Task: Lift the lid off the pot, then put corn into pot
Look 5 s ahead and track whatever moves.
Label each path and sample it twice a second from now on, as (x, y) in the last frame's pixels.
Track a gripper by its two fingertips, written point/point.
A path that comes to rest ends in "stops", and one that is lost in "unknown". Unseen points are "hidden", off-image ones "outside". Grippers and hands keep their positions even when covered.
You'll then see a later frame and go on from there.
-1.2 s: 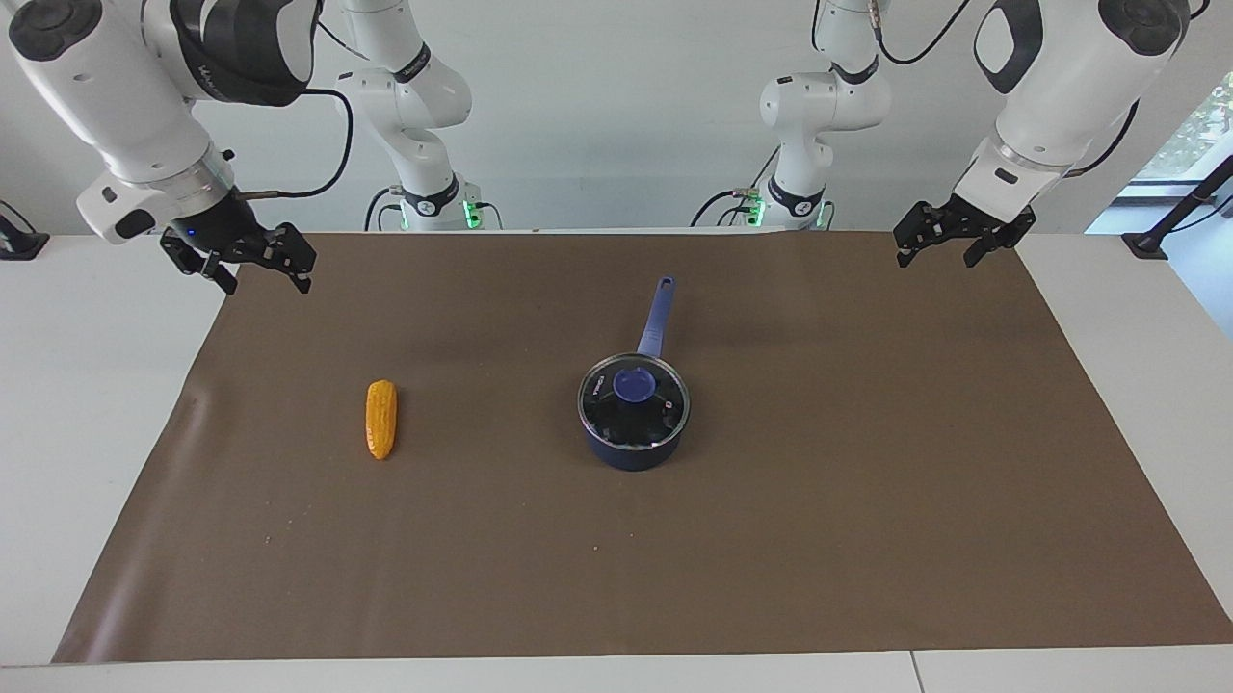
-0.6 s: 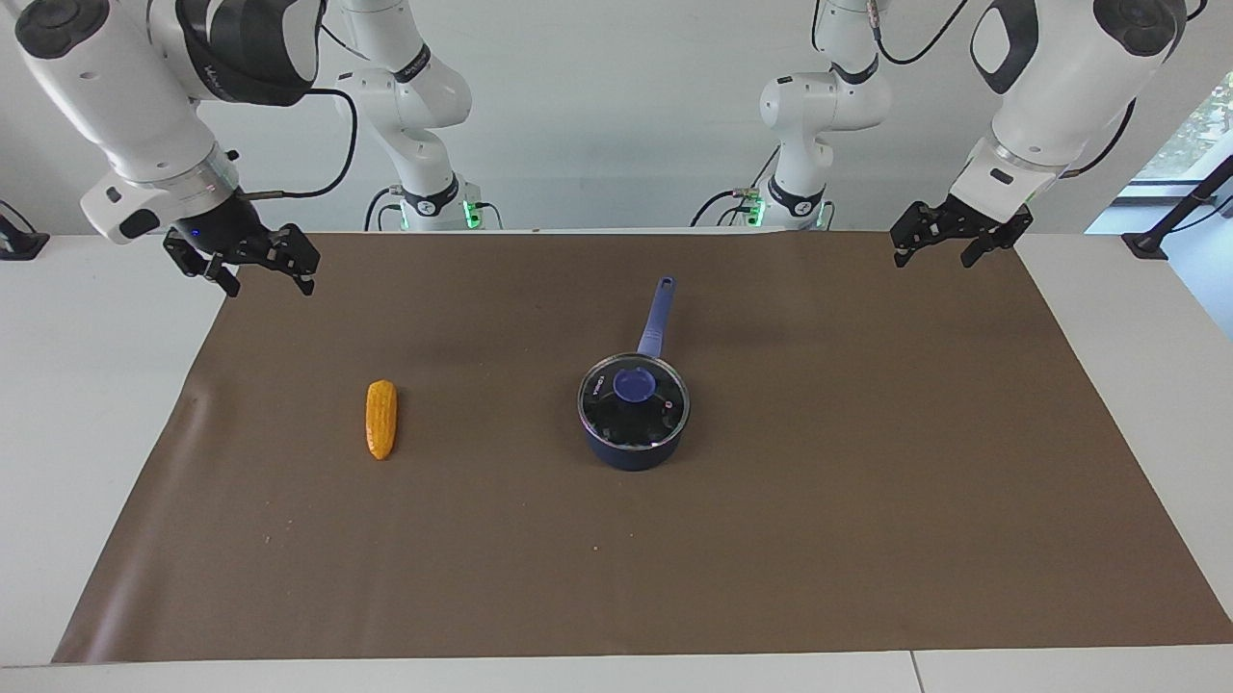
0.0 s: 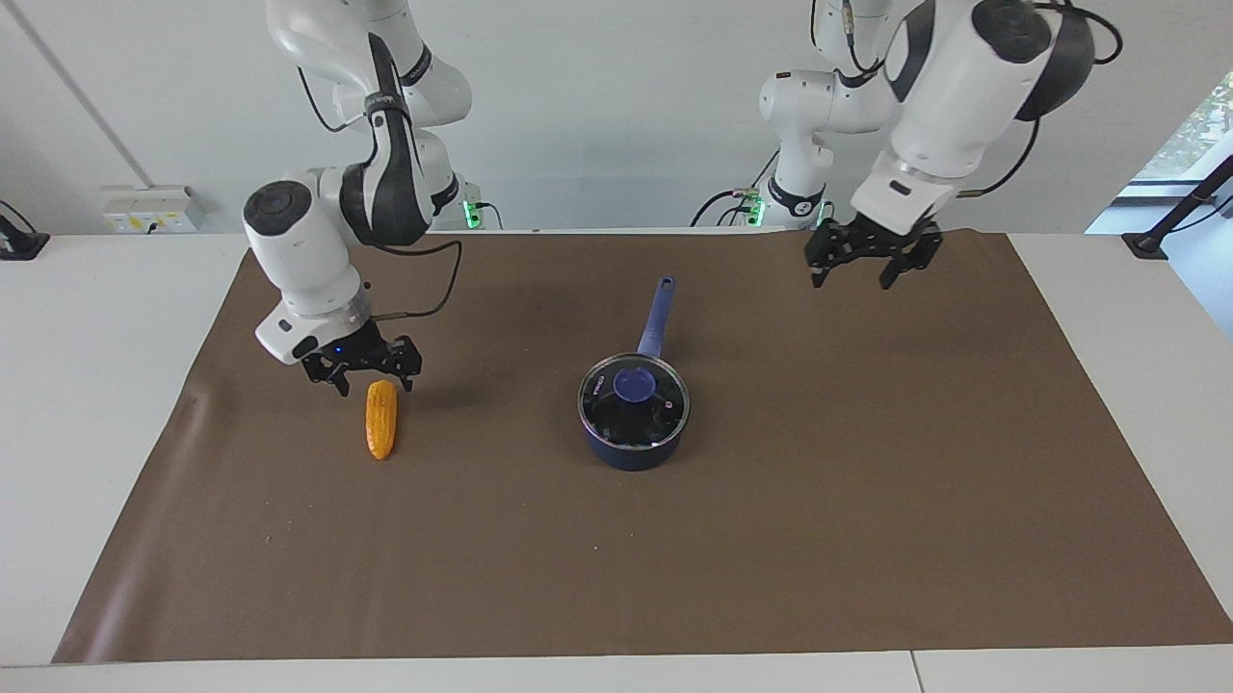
yellow corn cob: (381, 420) (381, 420) (381, 420) (383, 416) (414, 392) (451, 387) (452, 387) (459, 390) (558, 405) (625, 415) (632, 415)
glass lid with blue knob: (634, 398) (634, 398) (634, 398) (634, 398) (634, 398) (634, 398) (634, 398) (657, 386) (842, 377) (940, 386) (928, 397)
robot's left gripper: (818, 283)/(881, 284) (623, 366)/(682, 366) (610, 383)/(668, 385) (601, 387)/(658, 389) (603, 388)/(658, 391) (613, 392)/(653, 394) (613, 392)/(653, 394) (642, 369)/(685, 369) (861, 362)/(905, 360) (944, 379)/(981, 379) (919, 392)/(955, 392)
robot's right gripper: (348, 393)/(406, 389) (350, 408)/(404, 407) (362, 409)/(399, 408) (373, 405)/(395, 403) (409, 370)/(434, 368) (437, 369)/(463, 367) (440, 370)/(466, 368) (447, 372)/(473, 369) (559, 381)/(584, 381) (615, 405)/(639, 405) (621, 397)/(644, 397)

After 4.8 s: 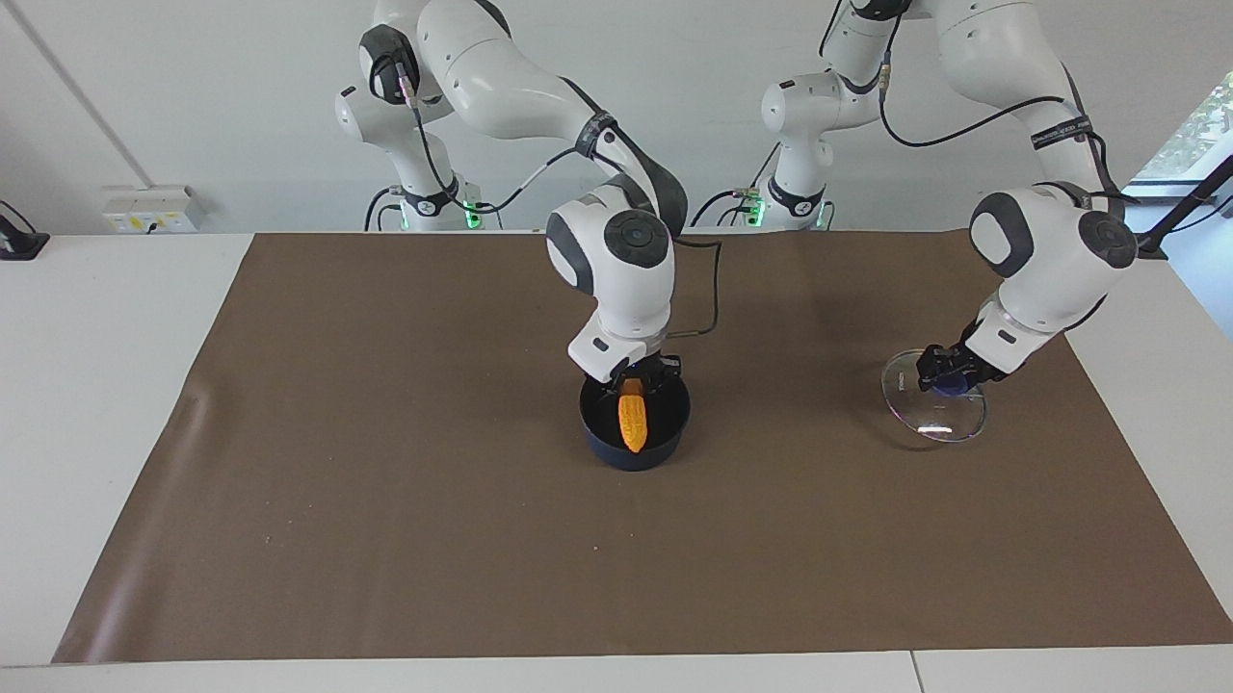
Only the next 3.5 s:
robot's left gripper: (927, 387)/(963, 388) (914, 391)/(948, 392) (911, 391)/(946, 393) (921, 391)/(975, 395) (936, 330)/(998, 330) (914, 268)/(975, 268) stops
robot's right gripper: (618, 400)/(641, 400) (617, 401)/(640, 401) (569, 390)/(628, 394) (317, 309)/(388, 316) (255, 283)/(325, 285) (249, 274)/(317, 277) stops

